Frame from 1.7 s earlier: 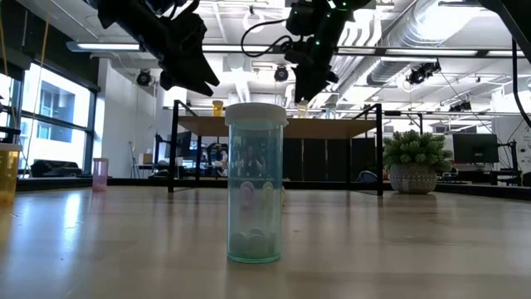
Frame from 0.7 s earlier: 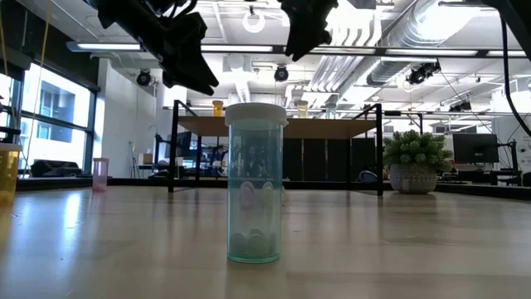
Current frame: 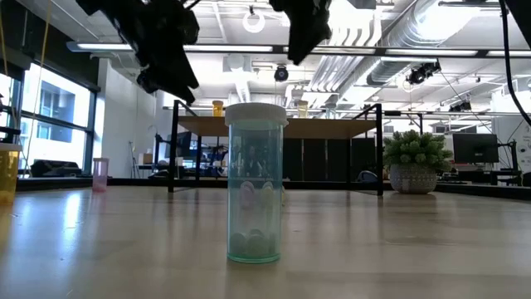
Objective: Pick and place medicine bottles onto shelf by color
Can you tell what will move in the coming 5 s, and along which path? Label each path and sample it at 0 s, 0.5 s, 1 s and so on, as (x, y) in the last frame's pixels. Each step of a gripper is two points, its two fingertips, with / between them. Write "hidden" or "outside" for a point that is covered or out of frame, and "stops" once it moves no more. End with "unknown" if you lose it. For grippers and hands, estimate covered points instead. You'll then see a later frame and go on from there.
robot's left gripper: (194, 100)/(197, 88) (153, 75)/(150, 53) (88, 104)/(93, 100) (84, 109)/(99, 110) (75, 135)/(93, 140) (86, 140)/(105, 144) (75, 164)/(97, 168) (83, 174)/(104, 177) (91, 176)/(111, 178) (95, 176)/(107, 178) (96, 177)/(104, 179)
robot's right gripper: (292, 61)/(297, 66) (305, 60)/(310, 63) (315, 29)/(322, 33) (314, 29)/(323, 31) (309, 43)/(318, 43) (309, 46)/(317, 45) (309, 46)/(316, 45) (304, 45)/(312, 44) (300, 43)/(309, 43) stops

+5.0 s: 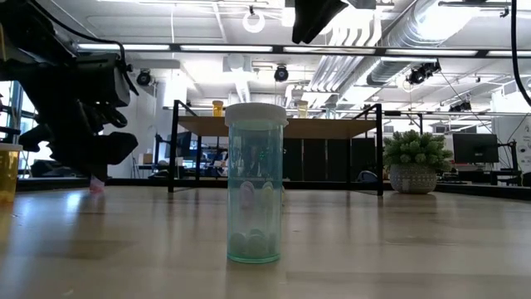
pink medicine bottle: (99, 175) (105, 166) (123, 139) (137, 98) (153, 61) (148, 59) (148, 76) (152, 78) (157, 75) (166, 70) (168, 67)
robot's left gripper: (96, 177)/(104, 179) (102, 172)/(109, 174) (122, 145)/(126, 144) (144, 104)/(145, 99) (164, 66)/(161, 59) (157, 68)/(153, 62) (156, 88)/(153, 81) (155, 98)/(152, 92) (166, 84)/(163, 79) (174, 81)/(172, 77) (175, 77)/(174, 73)
robot's right gripper: (296, 43)/(306, 43) (278, 38)/(289, 40) (272, 45)/(283, 48) (238, 21)/(245, 32) outside/(210, 6) outside outside/(176, 16) (157, 38)/(164, 51) (153, 41)/(162, 56) (154, 41)/(162, 56) (156, 45)/(161, 53)

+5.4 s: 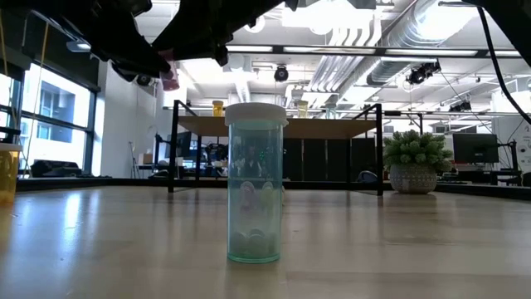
pink medicine bottle: (168, 67) (176, 66) (203, 18) (247, 18) (259, 47) (257, 87) (253, 98) hidden hidden hidden hidden
robot's left gripper: (175, 78)/(173, 72) (176, 78)/(173, 68) (175, 65)/(171, 54) (174, 58)/(169, 48) (175, 58)/(172, 48) stops
robot's right gripper: (157, 46)/(161, 54) (167, 44)/(172, 53) outside/(202, 8) (248, 1)/(252, 5) (253, 52)/(257, 54) (250, 77)/(256, 80) (248, 95)/(255, 97) (250, 103)/(256, 104) (248, 102)/(255, 104) (249, 105)/(255, 106) (244, 99)/(251, 101)

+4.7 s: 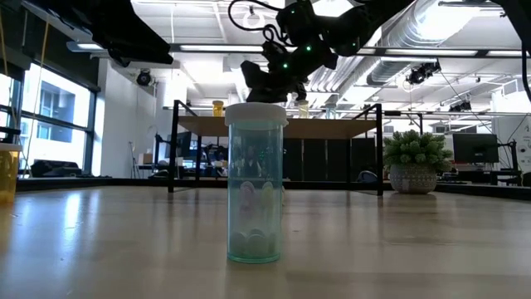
pink medicine bottle: hidden hidden hidden (248, 96) hidden hidden (256, 110) stops
robot's left gripper: (174, 61)/(172, 52) (174, 61)/(172, 52) (174, 61)/(172, 52) (174, 61)/(172, 52) (173, 63)/(171, 54) (173, 63)/(171, 54) (173, 63)/(172, 54) (173, 63)/(171, 54) (173, 63)/(171, 54) (179, 45)/(182, 42) (183, 41)/(189, 37)
robot's right gripper: (248, 104)/(254, 105) (246, 98)/(253, 100) (247, 95)/(254, 97) (248, 85)/(255, 87) (250, 101)/(258, 103) (251, 104)/(258, 106) (247, 105)/(260, 107) (247, 87)/(259, 89) (263, 54)/(274, 55) (290, 58)/(296, 61) (300, 73)/(301, 76)

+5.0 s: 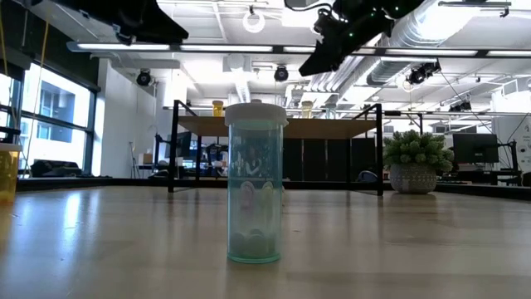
pale yellow medicine bottle: (307, 110) (307, 110) (308, 110) (307, 110) (305, 109) (302, 109) (299, 106) (295, 104) (295, 109) stops
robot's left gripper: (183, 41)/(189, 37) (186, 53)/(193, 50) (186, 60)/(193, 57) (185, 62)/(192, 59) (185, 62)/(192, 59) (185, 63)/(192, 60) (185, 63)/(192, 60) (185, 63)/(192, 59) (185, 63)/(192, 59) (184, 64)/(191, 61) (181, 74)/(187, 71)
robot's right gripper: (300, 73)/(301, 76) (304, 82)/(306, 85) (302, 92)/(306, 95) (303, 106)/(306, 109) (305, 107)/(307, 109) (299, 104)/(300, 105) (292, 99)/(294, 100) (292, 99)/(294, 100) (293, 106)/(295, 107) (293, 107)/(296, 108) (286, 89)/(290, 91)

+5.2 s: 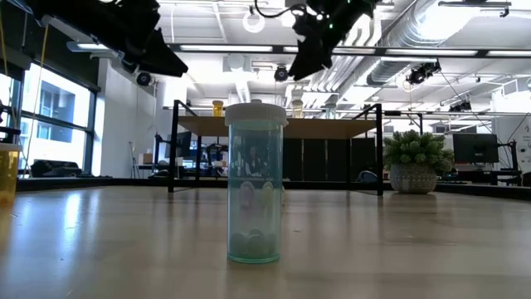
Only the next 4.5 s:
robot's left gripper: (182, 74)/(188, 71) (182, 74)/(188, 70) (186, 69)/(189, 60) (172, 53)/(167, 34) (149, 34)/(136, 6) (142, 29)/outside (141, 30)/outside stops
robot's right gripper: (288, 74)/(293, 79) (301, 78)/(301, 87) (320, 100)/(316, 112) (350, 50)/(330, 82) outside/(295, 5) (251, 29)/(249, 72) (252, 43)/(246, 84) (254, 87)/(246, 116) (245, 114)/(239, 135) (241, 122)/(238, 132)

